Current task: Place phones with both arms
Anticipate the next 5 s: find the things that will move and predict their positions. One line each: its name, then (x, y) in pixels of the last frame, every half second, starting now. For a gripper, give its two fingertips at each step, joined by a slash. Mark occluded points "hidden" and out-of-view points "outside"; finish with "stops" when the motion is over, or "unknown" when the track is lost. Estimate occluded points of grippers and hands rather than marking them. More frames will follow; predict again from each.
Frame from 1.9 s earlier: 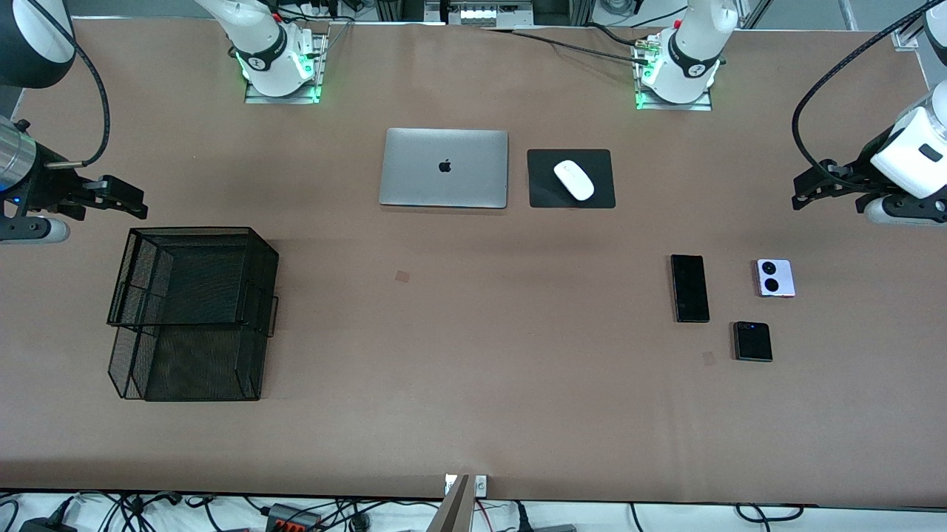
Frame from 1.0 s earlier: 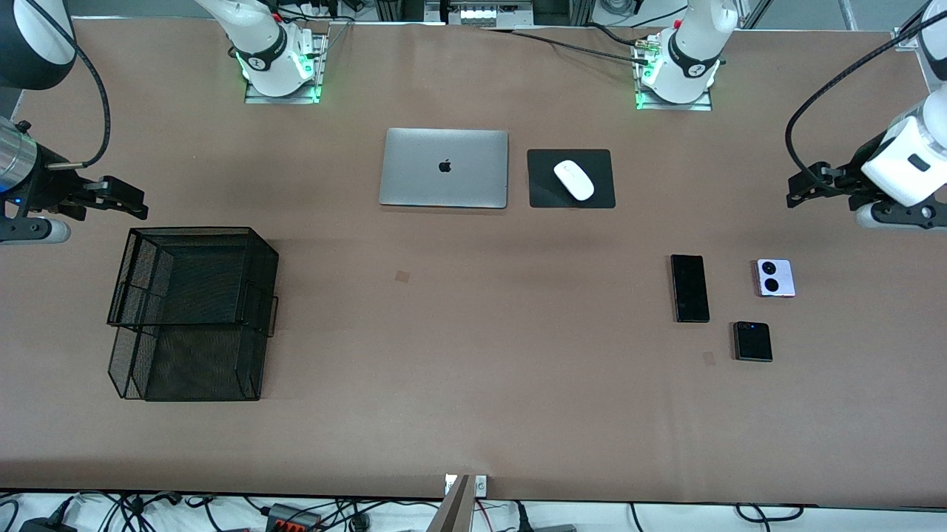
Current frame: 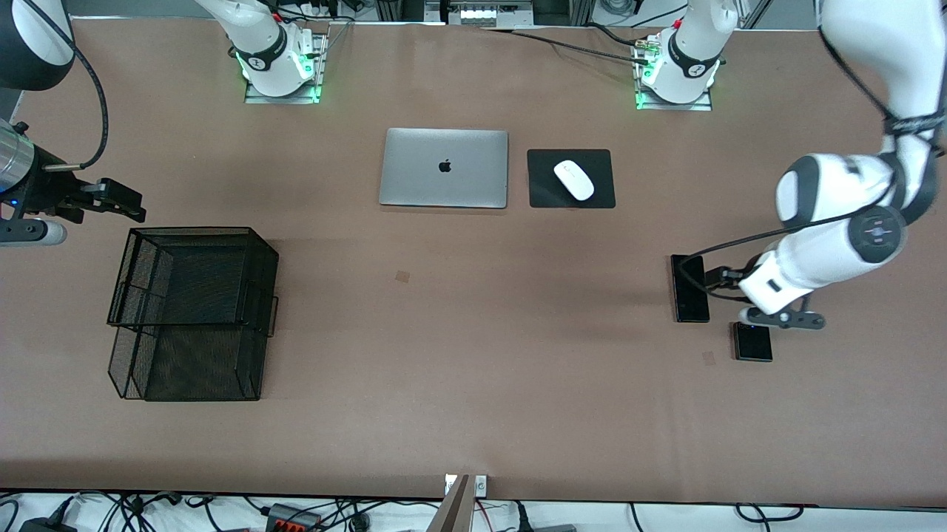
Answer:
long black smartphone: (690, 288) (690, 288) (690, 288) (690, 288) (690, 289) (692, 296) (671, 305) (572, 301) (499, 292) (475, 290) (469, 291)
robot's left gripper: (708, 287)/(752, 292) (682, 302)/(722, 306) (670, 296)/(708, 301) (667, 294)/(705, 299) (671, 295)/(708, 300) (675, 298)/(706, 302) (660, 313)/(695, 321) (550, 311)/(584, 321) (475, 299)/(507, 304) (451, 295)/(482, 299) (464, 299)/(502, 302)
robot's right gripper: (84, 219)/(140, 217) (83, 219)/(139, 218) (86, 222)/(142, 221) (76, 223)/(133, 223) (74, 223)/(131, 222) (73, 223)/(130, 222) (74, 223)/(131, 223) (78, 225)/(134, 225) (93, 233)/(148, 232) (138, 247)/(189, 243) (192, 263)/(242, 254)

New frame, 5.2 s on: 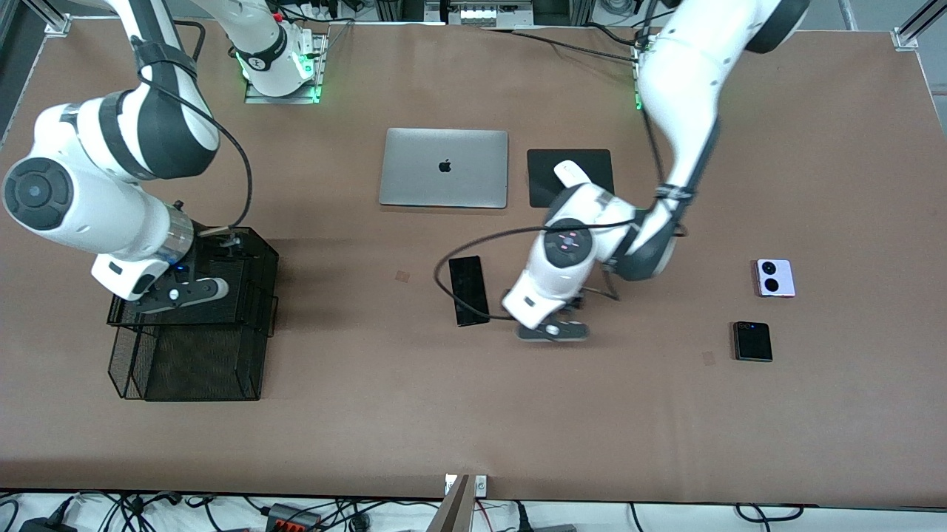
long black smartphone: (469, 291) (469, 291) (469, 291) (469, 291) (469, 291) (469, 291) (469, 291) (469, 291) (467, 294) (438, 299) (346, 302)
small black folded phone: (753, 341) (753, 341) hidden (753, 341) (753, 341) (753, 341) (753, 341) (753, 341) (753, 343) (728, 342) (631, 322)
robot's left gripper: (512, 309)/(554, 309) (621, 330)/(667, 329) (683, 339)/(728, 336) (711, 340)/(756, 335) (740, 342)/(783, 341) (739, 342)/(780, 342) (738, 341)/(778, 342) (736, 343)/(774, 345) (736, 344)/(768, 345) (731, 349)/(764, 352) (628, 328)/(662, 337)
robot's right gripper: (208, 268)/(256, 258) (288, 288)/(332, 272) (402, 306)/(441, 288) (451, 300)/(487, 286) (455, 301)/(490, 286) (450, 305)/(485, 290) (451, 304)/(487, 289) (450, 303)/(485, 289) (450, 301)/(480, 290) (426, 307)/(460, 299) (321, 311)/(360, 311)

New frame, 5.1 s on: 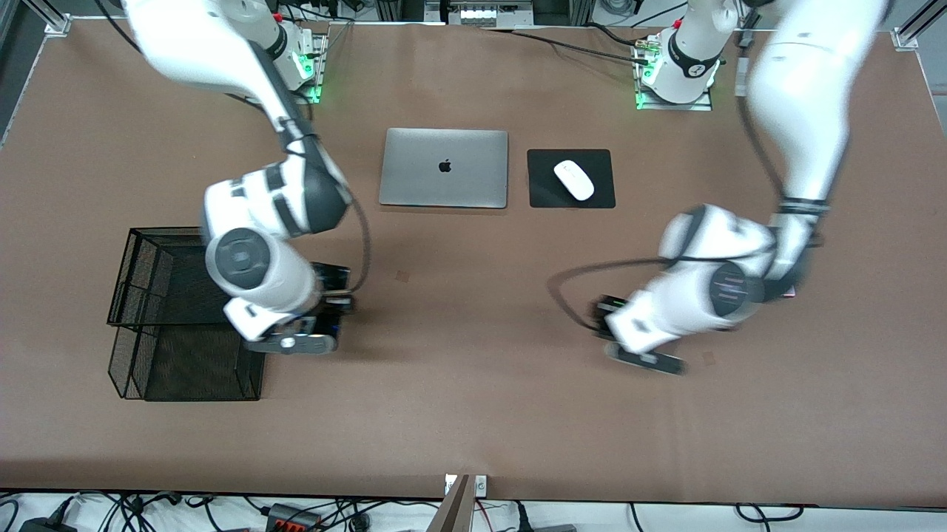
long black smartphone: (329, 303) (254, 295) (215, 281) stops
small black folded phone: (613, 318) (506, 293) (470, 286) stops
robot's left gripper: (595, 318)/(629, 327) (481, 291)/(513, 295) (450, 283)/(480, 286) (449, 290)/(486, 293) (526, 303)/(567, 301) (657, 310)/(702, 309) (747, 301)/(790, 295) (760, 287)/(800, 286) (755, 281)/(793, 281) (755, 280)/(787, 280) (759, 287)/(796, 290)
robot's right gripper: (302, 309)/(340, 311) (227, 296)/(267, 297) (186, 278)/(225, 277) (190, 265)/(228, 265) (191, 277)/(228, 277) (180, 290)/(227, 289) (262, 302)/(307, 295) (384, 300)/(426, 290) (430, 289)/(469, 281) (440, 290)/(478, 282) (446, 289)/(483, 281)

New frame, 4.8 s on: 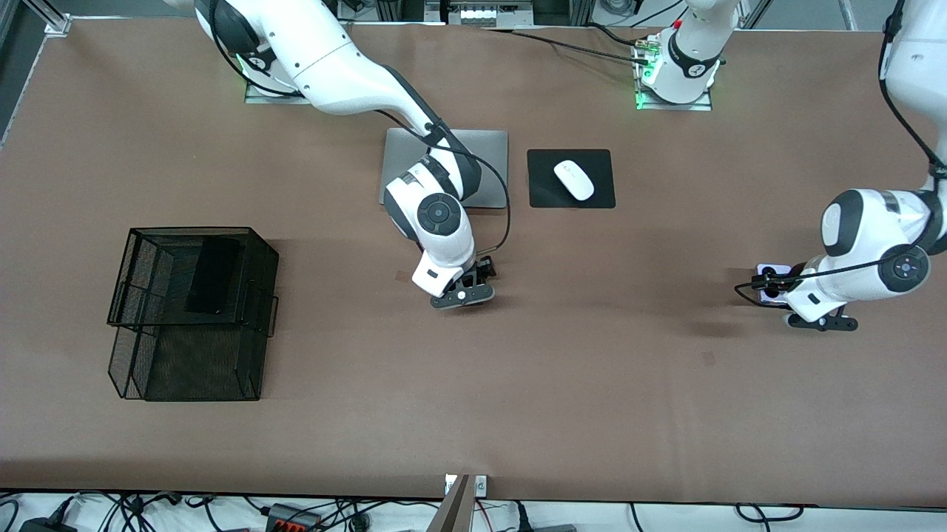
small black folded phone: (466, 287) (466, 287) (463, 290) (389, 303) (268, 304) (178, 285) (163, 278) (163, 278) (163, 278) hidden (163, 278)
lavender folded phone: (775, 282) (745, 289) (686, 292) (610, 295) (529, 292) (475, 282) (460, 281) stops
robot's left gripper: (756, 285)/(790, 287) (729, 291)/(767, 298) (673, 292)/(707, 300) (591, 294)/(624, 301) (500, 297)/(533, 298) (454, 282)/(485, 284) (441, 280)/(477, 283) (523, 303)/(564, 302) (640, 311)/(689, 310) (704, 254)/(757, 261) (736, 209)/(789, 218)
robot's right gripper: (444, 288)/(481, 281) (449, 289)/(484, 281) (449, 290)/(480, 283) (383, 306)/(420, 304) (242, 305)/(281, 304) (175, 271)/(212, 271) (148, 262)/(183, 266) (146, 271)/(181, 274) (138, 284)/(184, 286) (256, 313)/(302, 311) (386, 307)/(428, 301)

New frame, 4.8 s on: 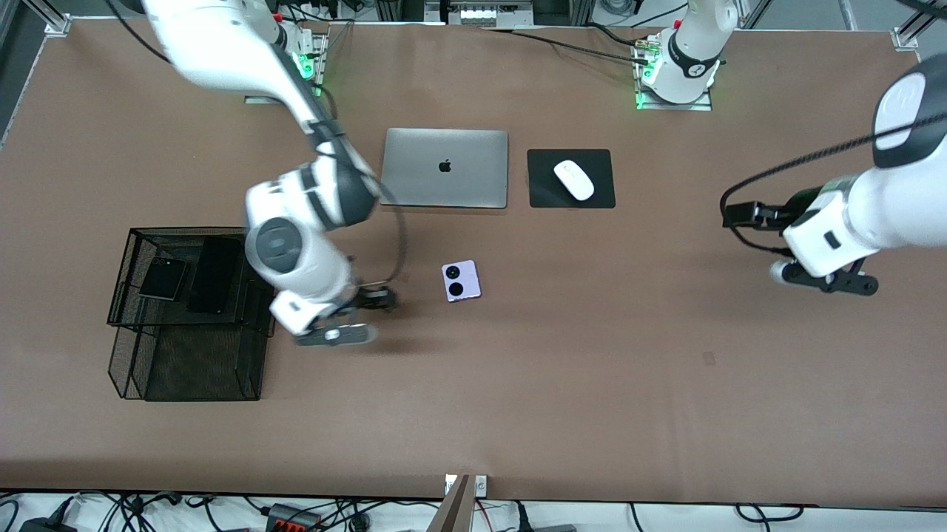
lavender folded phone: (460, 281) (460, 281) hidden hidden (401, 310) (363, 318) (294, 332) (224, 347) (194, 353) stops
robot's left gripper: (725, 222)/(777, 230) (770, 209)/(825, 215) (789, 200)/(847, 205) (792, 199)/(850, 203) (791, 199)/(850, 203) (790, 199)/(848, 204) (789, 199)/(848, 204) (787, 196)/(846, 201) stops
robot's right gripper: (342, 312)/(385, 309) (423, 298)/(462, 290) (441, 290)/(478, 280) (444, 288)/(479, 279) (431, 295)/(464, 288) (289, 339)/(328, 341) (184, 355)/(226, 354) (162, 353)/(201, 353) (175, 355)/(213, 355) (134, 372)/(184, 371) (111, 320)/(162, 321)

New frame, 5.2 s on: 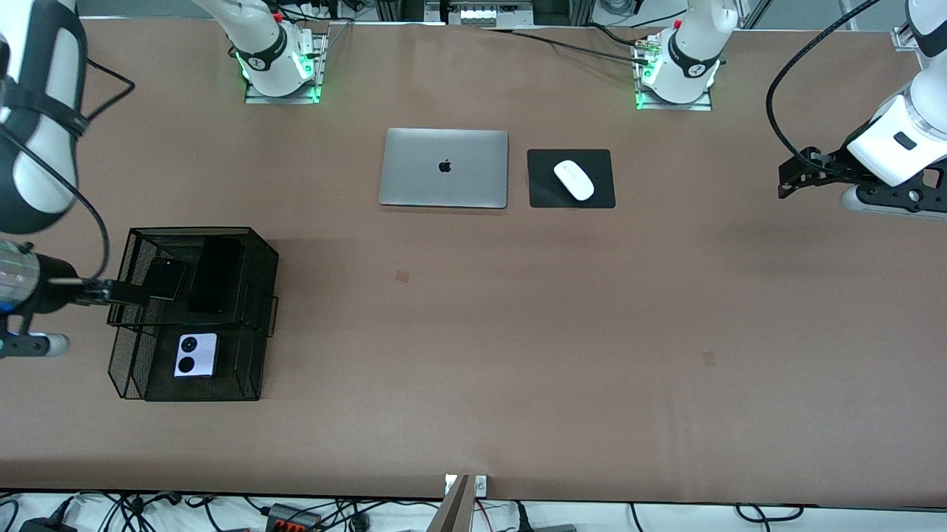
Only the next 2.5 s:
robot's right gripper: (92, 299)/(145, 300) (65, 282)/(119, 284) (50, 251)/(105, 255) (68, 223)/(121, 227) (64, 208)/(119, 210) (63, 205)/(118, 208)

